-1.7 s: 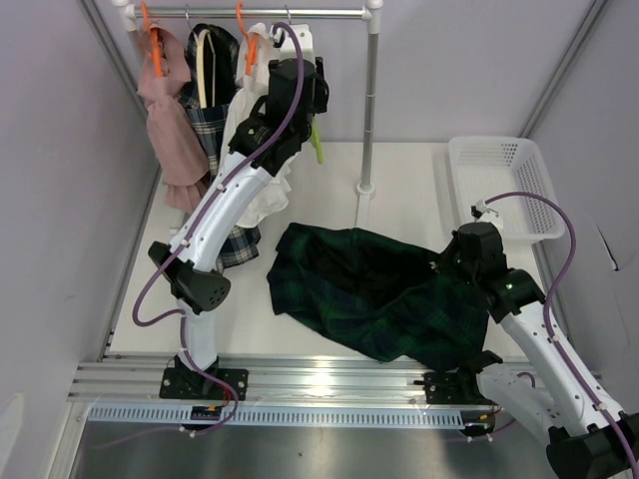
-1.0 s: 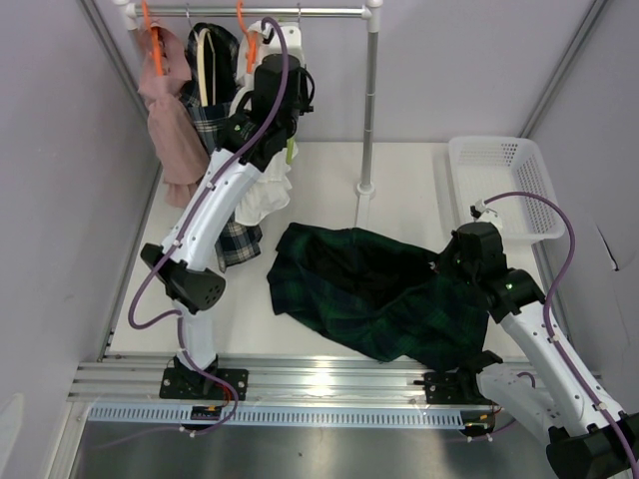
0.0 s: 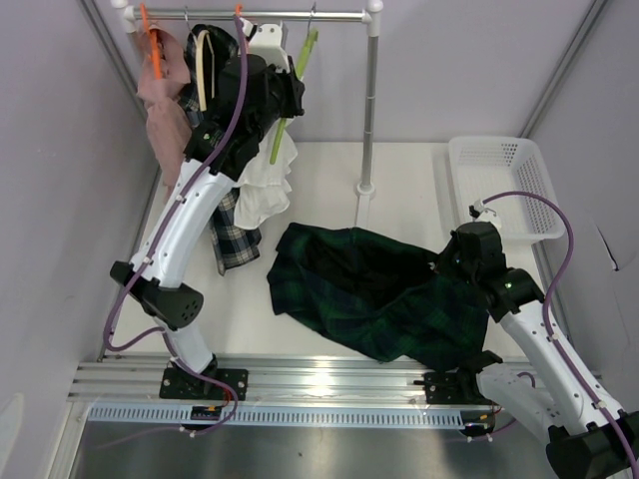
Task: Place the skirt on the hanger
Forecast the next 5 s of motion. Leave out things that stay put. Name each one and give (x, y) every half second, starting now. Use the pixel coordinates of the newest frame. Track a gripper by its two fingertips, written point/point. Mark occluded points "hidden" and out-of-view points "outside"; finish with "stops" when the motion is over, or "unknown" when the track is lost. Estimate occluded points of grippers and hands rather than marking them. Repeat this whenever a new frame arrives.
lime green hanger: (295, 89) (298, 93) (299, 145) (309, 227) (314, 263) (310, 257) (315, 251) (320, 269) (326, 271) (335, 267) (344, 266)
robot's left gripper: (299, 86)/(302, 86) (297, 88)/(301, 88) (294, 148)/(297, 149) (286, 229)/(288, 231) (299, 273)/(300, 275) (296, 261)/(298, 263) (295, 259)/(297, 262) (297, 277)/(298, 280) (310, 273)/(311, 276) (320, 272)/(321, 274) (328, 267)/(329, 270)
robot's right gripper: (437, 259)/(437, 259) (437, 258)/(437, 258) (437, 260)/(437, 260) (437, 258)/(437, 258) (439, 254)/(439, 254) (440, 252)/(440, 252) (440, 252)/(440, 252) (440, 252)/(440, 252) (439, 250)/(439, 250) (436, 245)/(436, 245) (431, 246)/(431, 246)

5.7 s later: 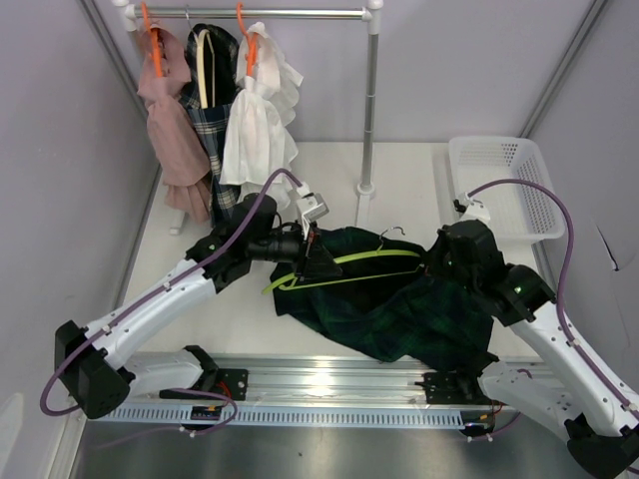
lime green hanger: (357, 266) (360, 267) (361, 268) (362, 269) (363, 270) (364, 270) (363, 263) (368, 268) (376, 273) (377, 273) (382, 270)
robot's left gripper: (341, 269)/(341, 271) (342, 271)/(343, 272) (342, 271)/(344, 272) (343, 272)/(344, 274) (344, 272)/(345, 274) (334, 260)/(343, 269) (300, 246)/(316, 254) (296, 240)/(315, 250) (293, 237)/(314, 241) (297, 257)/(317, 261) (307, 262)/(311, 263)
robot's right gripper: (425, 256)/(425, 256) (409, 257)/(421, 258) (376, 255)/(389, 255) (374, 249)/(387, 249) (378, 250)/(378, 250) (381, 249)/(381, 249) (385, 249)/(385, 249) (389, 250)/(389, 250) (393, 254)/(393, 254) (395, 254)/(395, 254) (398, 253)/(398, 253)

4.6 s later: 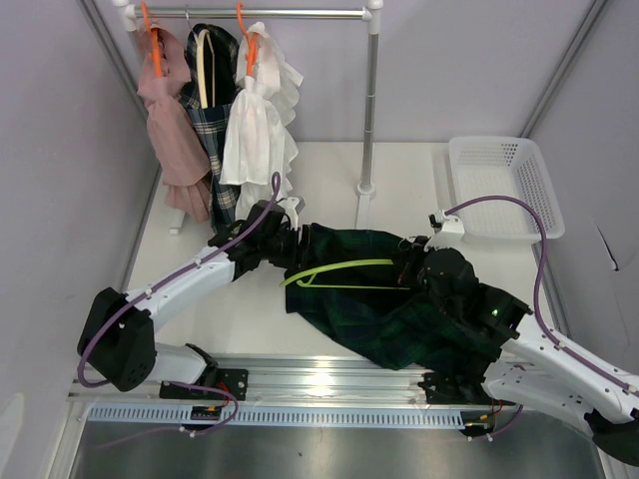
dark green plaid skirt: (391, 297) (392, 297) (392, 298) (391, 298) (389, 297) (385, 294) (382, 291) (380, 290) (378, 287) (373, 285) (370, 284)
lime green hanger: (377, 273) (383, 268) (389, 264) (393, 260) (392, 257) (390, 251) (388, 248) (383, 246) (377, 242) (373, 242) (371, 240)
robot's left gripper: (298, 260)/(317, 263) (308, 264)/(308, 264) (303, 262)/(303, 262) (298, 260)/(298, 260) (295, 247)/(295, 247) (298, 239)/(298, 239) (300, 228)/(300, 228) (310, 230)/(310, 230) (308, 225)/(308, 225) (304, 222)/(304, 222) (310, 220)/(310, 220)
robot's right gripper: (395, 254)/(395, 254) (402, 250)/(402, 250) (412, 244)/(412, 244) (415, 244)/(415, 244) (415, 243)/(415, 243) (410, 234)/(410, 234) (410, 230)/(410, 230) (400, 229)/(400, 229) (397, 224)/(397, 224) (389, 226)/(389, 226) (385, 224)/(385, 224)

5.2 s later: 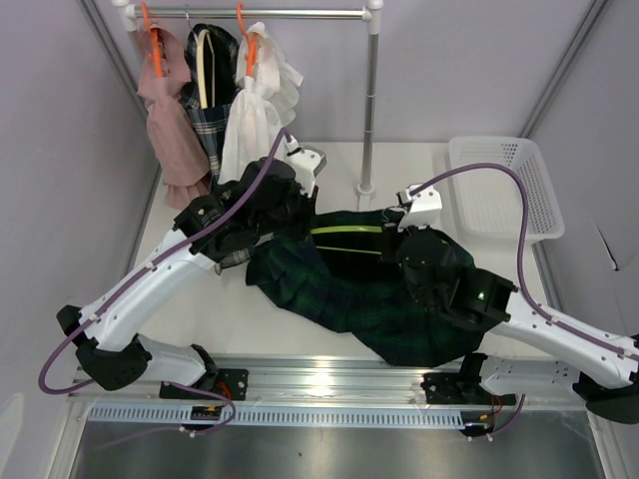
dark green plaid skirt: (369, 283) (367, 280) (358, 277) (352, 277) (353, 277) (353, 276) (345, 276) (335, 271) (302, 248) (291, 223) (298, 206)
lime green hanger: (370, 238) (372, 233) (371, 232) (366, 232) (364, 231) (363, 229) (354, 228) (343, 215) (310, 187) (296, 156) (300, 134)
robot's left gripper: (313, 219)/(316, 221) (301, 195)/(324, 211) (306, 198)/(320, 229) (317, 227)/(325, 257) (326, 239)/(332, 258) (329, 242)/(331, 245) (319, 240)/(321, 243) (307, 233)/(309, 236) (277, 214)/(280, 216) (269, 172)/(273, 173) (274, 156)/(278, 157)
robot's right gripper: (386, 221)/(386, 221) (395, 211)/(395, 211) (398, 206)/(398, 206) (390, 202)/(390, 202) (386, 202)/(386, 202) (385, 200)/(385, 200) (377, 199)/(391, 195) (380, 198)/(420, 189) (423, 188)/(466, 190) (419, 189)/(464, 192) (413, 189)/(458, 191)

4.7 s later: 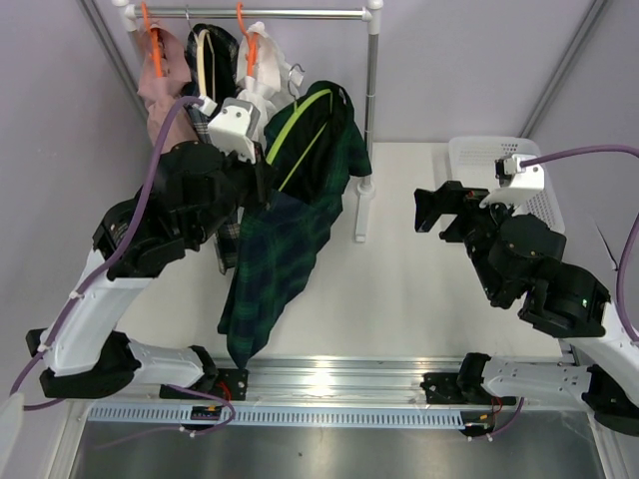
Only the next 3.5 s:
dark green plaid skirt: (293, 215) (300, 201) (301, 167) (303, 154) (309, 152) (313, 149) stops
lime green hanger: (295, 146) (302, 127) (290, 88) (295, 73) (304, 74) stops
robot's left gripper: (270, 167)/(274, 168) (281, 149)/(286, 149) (276, 111)/(280, 111) (285, 93)/(289, 93) (295, 95)/(299, 95) (281, 91)/(311, 92) (223, 154)/(263, 164) unknown
robot's right gripper: (419, 189)/(463, 191) (412, 189)/(456, 191) (414, 188)/(458, 190) (421, 187)/(465, 190) (425, 187)/(469, 190) (416, 195)/(460, 196) (392, 216)/(433, 213) unknown

